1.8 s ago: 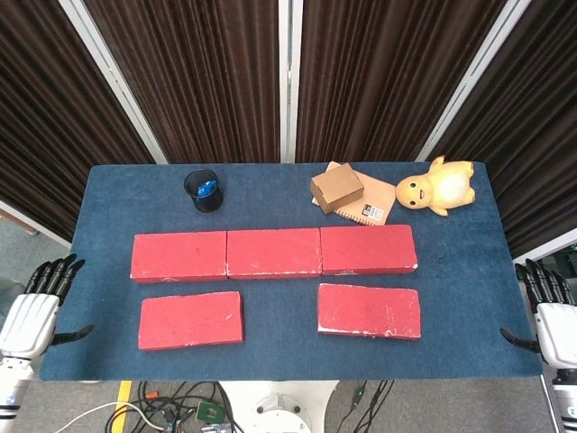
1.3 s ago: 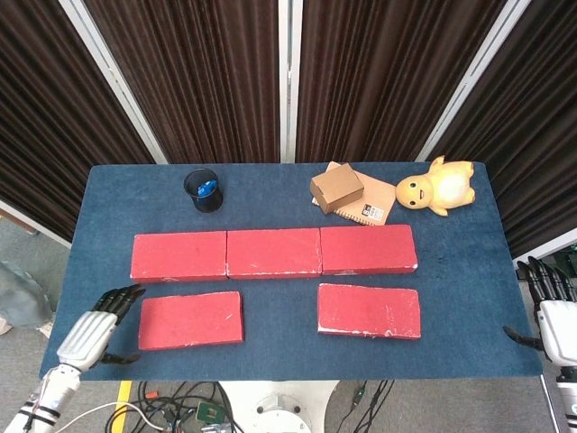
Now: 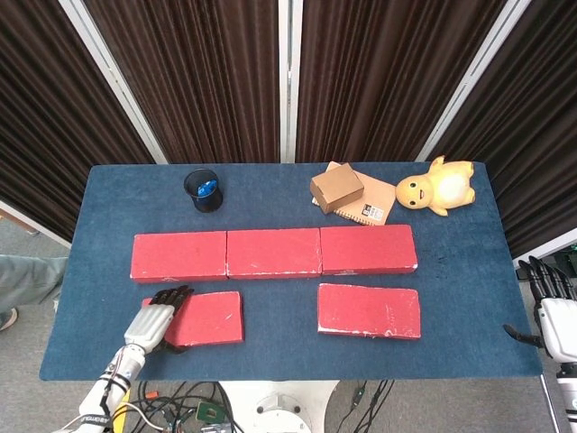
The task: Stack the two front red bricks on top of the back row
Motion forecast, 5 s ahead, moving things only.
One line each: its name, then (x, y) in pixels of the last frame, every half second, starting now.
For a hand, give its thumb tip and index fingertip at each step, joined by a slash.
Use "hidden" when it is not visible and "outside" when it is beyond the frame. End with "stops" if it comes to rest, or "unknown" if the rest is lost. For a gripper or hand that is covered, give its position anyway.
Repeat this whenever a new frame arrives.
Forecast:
red brick: (191, 320) (192, 322) (197, 317) (197, 269) (209, 252) (217, 248) stops
left robot hand: (185, 350)/(194, 290) (185, 351)/(194, 291) (187, 347)/(198, 285) (183, 300)/(191, 237) (200, 279)/(208, 222) (210, 274)/(218, 218) (211, 273)/(220, 218) stops

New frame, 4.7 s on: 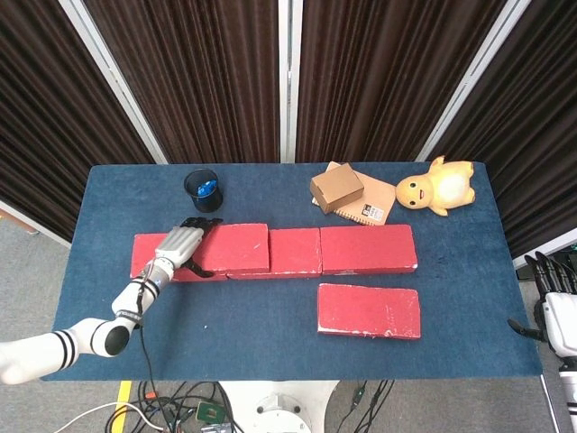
red brick: (369, 311) (369, 311) (369, 311) (369, 311) (369, 311) (369, 311) (369, 311) (369, 311) (368, 310) (370, 290) (357, 238)
left robot hand: (214, 274)/(223, 220) (214, 275)/(224, 220) (215, 277)/(227, 221) (179, 278)/(187, 214) (98, 296)/(87, 231) (78, 306)/(61, 242) (72, 310)/(56, 245) (73, 311)/(59, 246) (74, 312)/(59, 248) (73, 315)/(58, 250) (71, 317)/(56, 251)
right robot hand: (508, 319)/(525, 255) (508, 319)/(525, 256) (507, 320)/(523, 257) (476, 319)/(476, 255) (426, 340)/(403, 277) (389, 344)/(359, 288) (380, 341)/(354, 285) (374, 339)/(350, 283) (369, 336)/(350, 279) (373, 319)/(352, 258) (362, 265)/(334, 209)

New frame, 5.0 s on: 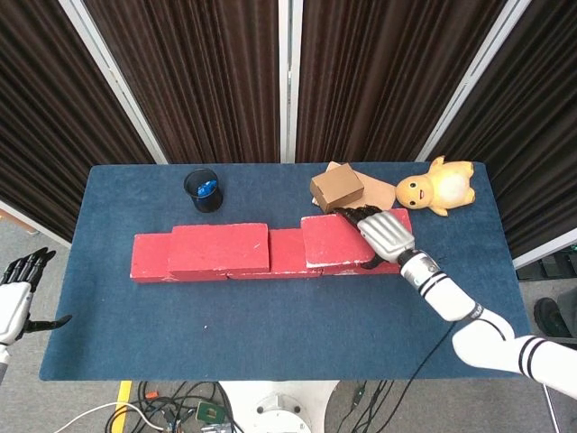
red brick: (357, 238) (331, 239) (327, 243) (320, 244) (317, 245) stops
right robot hand: (362, 265)/(334, 209) (337, 263)/(310, 209) (331, 266)/(305, 212) (325, 267)/(299, 214) stops

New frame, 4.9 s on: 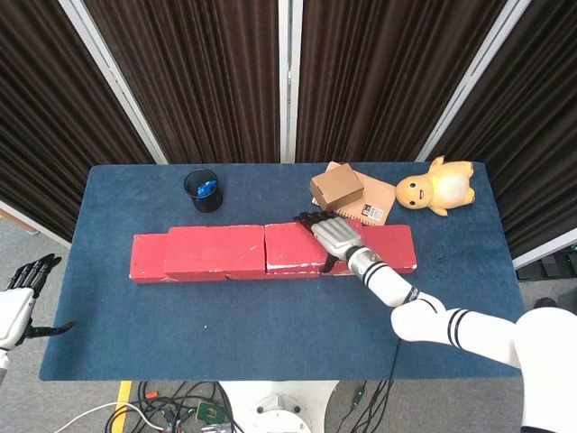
left robot hand: (75, 322)/(61, 258) (75, 322)/(60, 257) (76, 321)/(63, 256) (76, 320)/(63, 255) (76, 320)/(64, 256) (77, 320)/(63, 256) (77, 320)/(63, 256) (77, 320)/(63, 256) (77, 320)/(64, 255) (70, 315)/(53, 250) (60, 314)/(40, 249)
right robot hand: (321, 272)/(293, 218) (331, 268)/(304, 211) (371, 248)/(352, 191) (377, 248)/(360, 193) (372, 252)/(354, 198) (369, 254)/(351, 200) (367, 257)/(348, 202) (365, 258)/(345, 204) (374, 256)/(356, 200) (420, 271)/(408, 209) (471, 302)/(468, 237)

